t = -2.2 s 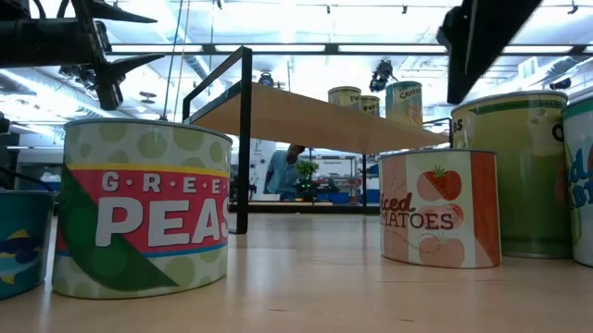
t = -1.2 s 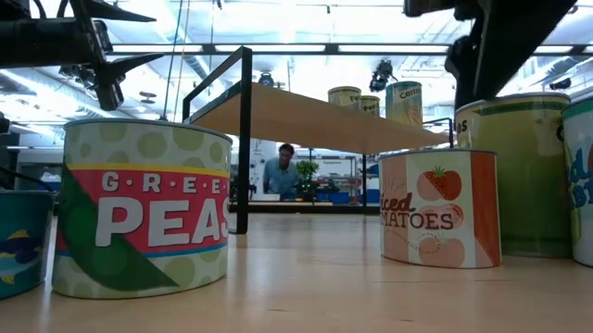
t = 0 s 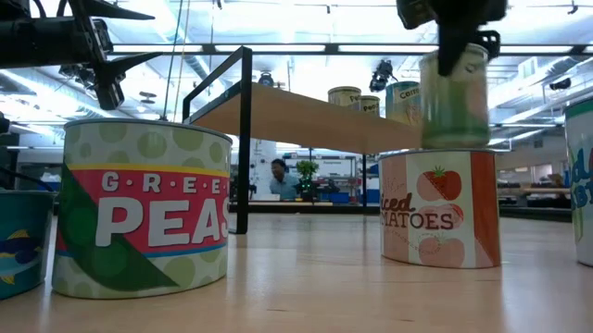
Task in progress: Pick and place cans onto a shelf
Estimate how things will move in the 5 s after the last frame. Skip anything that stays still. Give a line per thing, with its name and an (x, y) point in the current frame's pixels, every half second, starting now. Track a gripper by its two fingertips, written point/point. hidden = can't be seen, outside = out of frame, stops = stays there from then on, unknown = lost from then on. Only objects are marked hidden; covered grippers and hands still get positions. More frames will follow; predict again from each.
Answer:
green oranges can: (454, 100) (398, 63) (374, 90) (372, 92) (376, 94) (379, 96) (373, 88) (361, 71) (350, 49) (346, 45) (354, 45)
robot's right gripper: (445, 77)/(454, 98) (386, 48)/(405, 65) (359, 85)/(382, 92) (358, 86)/(382, 93) (363, 84)/(381, 88) (368, 87)/(382, 86) (364, 82)/(378, 81) (344, 43)/(362, 50) (338, 24)/(355, 35) (337, 22)/(355, 35) (344, 24)/(360, 35)

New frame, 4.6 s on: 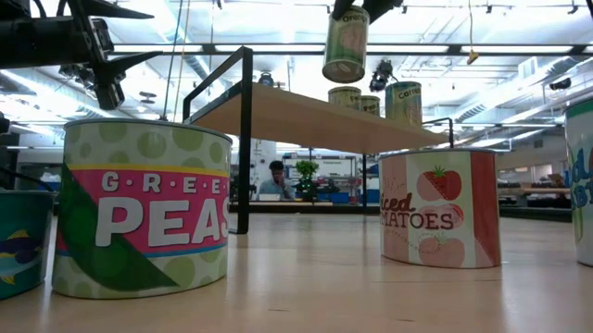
green oranges can: (346, 44) (356, 55) (366, 95) (371, 97) (372, 97) (371, 96) (369, 95) (368, 94) (372, 96) stops
robot's left gripper: (161, 51)/(153, 18) (161, 51)/(153, 17) (161, 46)/(152, 12) (161, 45)/(151, 12) (161, 45)/(151, 12) (161, 45)/(151, 12) (160, 44)/(150, 10) (160, 44)/(150, 10) (160, 42)/(150, 8) (160, 42)/(149, 8) outside
robot's right gripper: (335, 20)/(353, 34) (347, 38)/(363, 46) (356, 85)/(372, 84) (366, 93)/(382, 89) (368, 84)/(383, 84) (372, 80)/(386, 83) (376, 69)/(387, 74) (340, 48)/(350, 54) (354, 77)/(359, 70) (362, 84)/(369, 75) (352, 51)/(362, 49)

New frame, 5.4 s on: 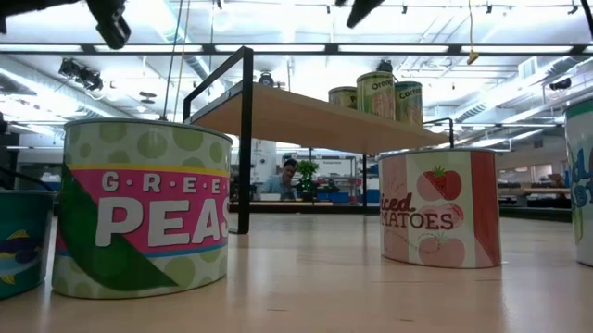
white can with green rim: (584, 181) (584, 181) (584, 181) (584, 181) (584, 181) (584, 181) (577, 178) (501, 107) (436, 98) (371, 88) (357, 87)
robot's left gripper: outside outside outside outside outside outside outside (110, 6)/outside (148, 17)/outside (160, 18)/outside (160, 18)/outside
robot's right gripper: (340, 8)/(350, 27) outside outside outside/(463, 1) outside/(523, 74) outside/(558, 151) outside/(590, 181) (504, 92)/(481, 121) (383, 52)/(389, 73) (342, 79)/(360, 91) (341, 87)/(361, 98)

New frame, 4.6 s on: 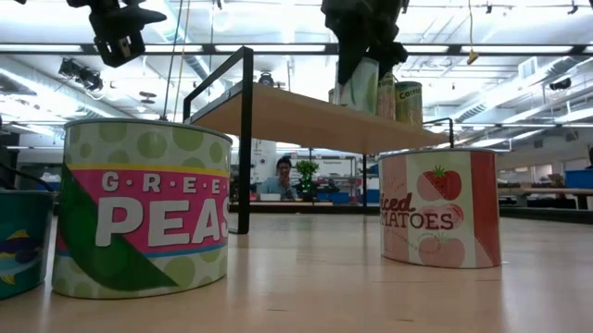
robot's right gripper: (342, 84)/(361, 95) (341, 88)/(362, 98) (342, 80)/(357, 87) (344, 83)/(353, 81) (340, 74)/(350, 72) (309, 8)/(318, 36) outside/(342, 21) outside/(353, 56) (473, 100)/(380, 122) (477, 118)/(383, 136) (471, 129)/(381, 141)

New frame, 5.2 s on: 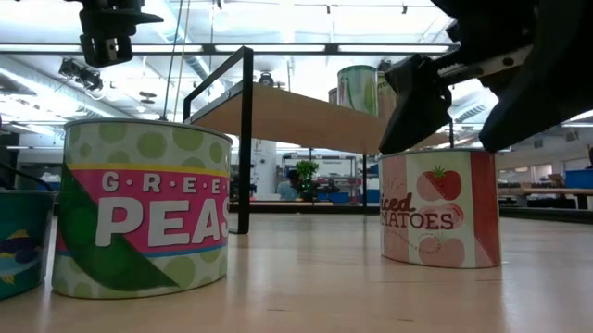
diced tomatoes can: (439, 208) (428, 207) (396, 157) (331, 63) (306, 59) (306, 73) (312, 80) (312, 80) (312, 80) (312, 85) (308, 102)
robot's left gripper: (157, 19)/outside (157, 19)/outside (161, 10)/outside outside outside outside outside (230, 12)/outside (293, 23)/outside (305, 68)/(309, 68) (299, 99)/(304, 101)
robot's right gripper: (476, 148)/(385, 154) (459, 180)/(384, 182) (431, 155)/(386, 173) (336, 42)/(335, 69) (296, 48)/(312, 61) (293, 56)/(310, 71) (284, 2)/(301, 19) outside outside outside outside

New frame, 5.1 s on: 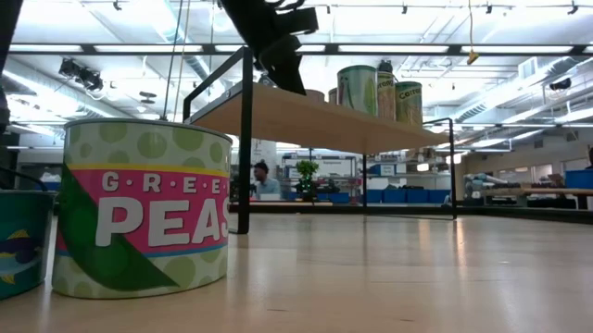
diced tomatoes can: (307, 105) (309, 107) (313, 108) (322, 110) (329, 111) stops
robot's left gripper: (300, 101)/(306, 103) (302, 85)/(305, 86) (293, 96)/(293, 99) (300, 102)/(302, 107) (299, 81)/(303, 85) (261, 12)/outside outside outside (97, 79)/outside (124, 150)/(30, 72) (81, 132)/outside
robot's right gripper: outside outside outside outside outside outside outside outside outside outside outside/(295, 4)

